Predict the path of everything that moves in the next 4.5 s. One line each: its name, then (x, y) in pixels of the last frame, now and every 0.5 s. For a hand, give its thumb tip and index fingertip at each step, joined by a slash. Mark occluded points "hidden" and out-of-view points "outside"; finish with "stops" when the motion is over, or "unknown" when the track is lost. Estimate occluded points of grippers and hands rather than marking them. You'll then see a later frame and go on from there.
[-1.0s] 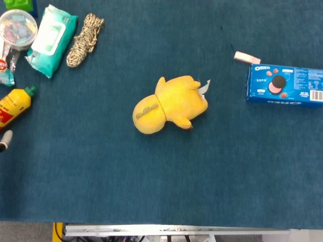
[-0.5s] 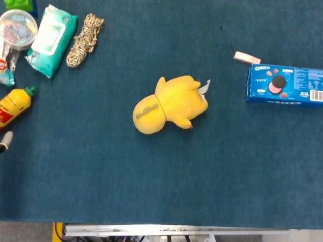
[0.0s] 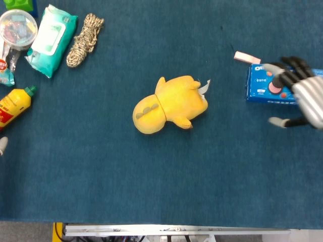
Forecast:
right robot hand: (269, 120)/(262, 66) (210, 120)/(205, 67) (185, 115)/(178, 66) (171, 112)/(165, 66) (172, 118)/(164, 72) (165, 110)/(158, 65) (167, 119)/(159, 73) (165, 111)/(158, 64) (164, 117)/(157, 72) (194, 114)/(184, 62)

